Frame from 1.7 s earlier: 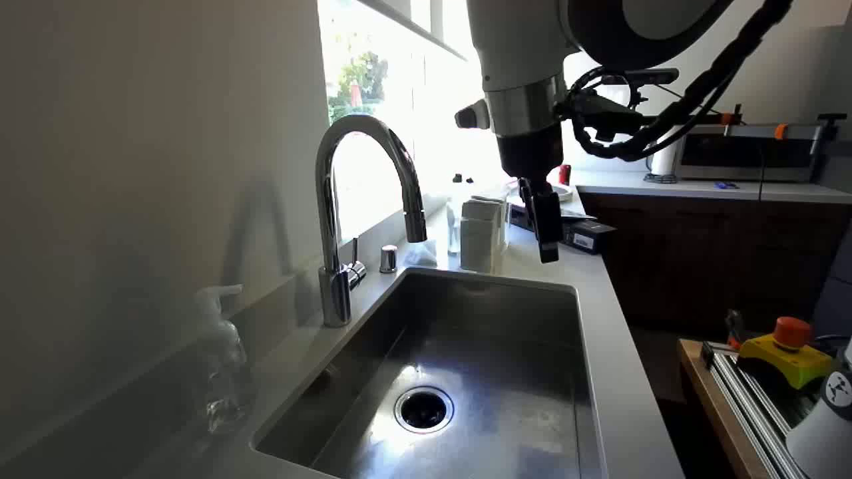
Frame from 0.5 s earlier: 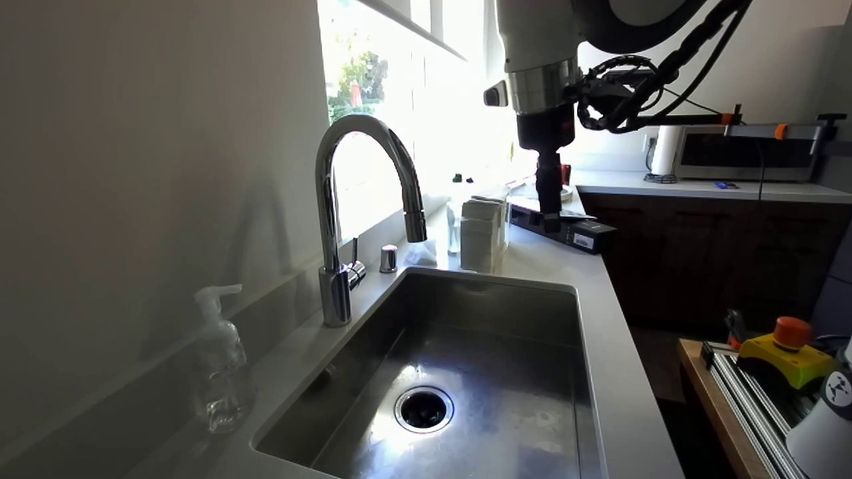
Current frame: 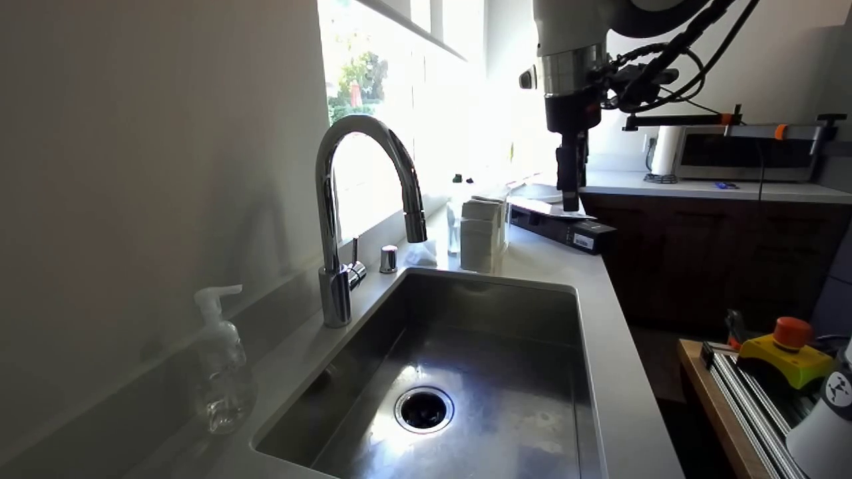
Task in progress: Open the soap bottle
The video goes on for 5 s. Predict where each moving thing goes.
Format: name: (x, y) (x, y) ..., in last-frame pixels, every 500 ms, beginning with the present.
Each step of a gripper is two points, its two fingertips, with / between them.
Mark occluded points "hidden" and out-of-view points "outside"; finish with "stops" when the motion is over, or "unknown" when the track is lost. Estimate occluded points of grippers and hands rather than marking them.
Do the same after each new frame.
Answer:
gripper: (578, 186)/(571, 210) (608, 173)/(597, 194) (629, 170)/(617, 190) (641, 163)/(629, 184) (641, 162)/(629, 184) (625, 163)/(617, 179) (599, 170)/(590, 182) (586, 166)/(574, 177) (585, 165)/(573, 176) (585, 163)/(569, 173) (557, 165)/(544, 173)

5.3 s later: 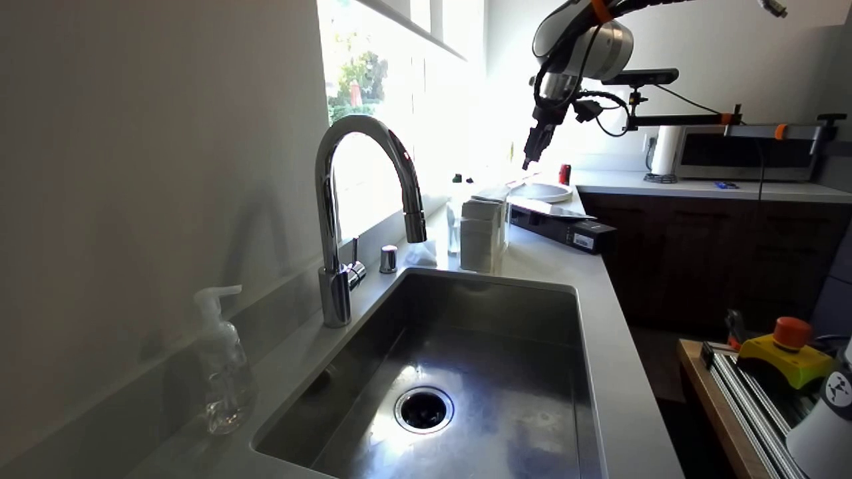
gripper: (535, 163)/(524, 171) (502, 167)/(493, 175) (483, 169)/(474, 178) (482, 168)/(473, 177) (473, 170)/(464, 179) (468, 169)/(460, 177) (465, 171)/(459, 177) stops

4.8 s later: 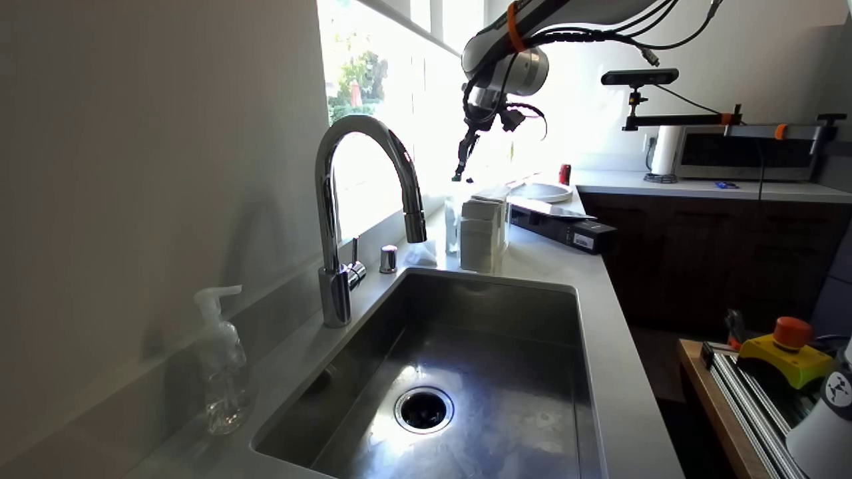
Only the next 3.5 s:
gripper: (461, 171)/(459, 172) (460, 169)/(459, 170) (460, 166)/(459, 167) (465, 165)/(464, 166) (470, 162)/(469, 163) (476, 153)/(471, 157) (485, 142)/(475, 150) (495, 144)/(485, 150)

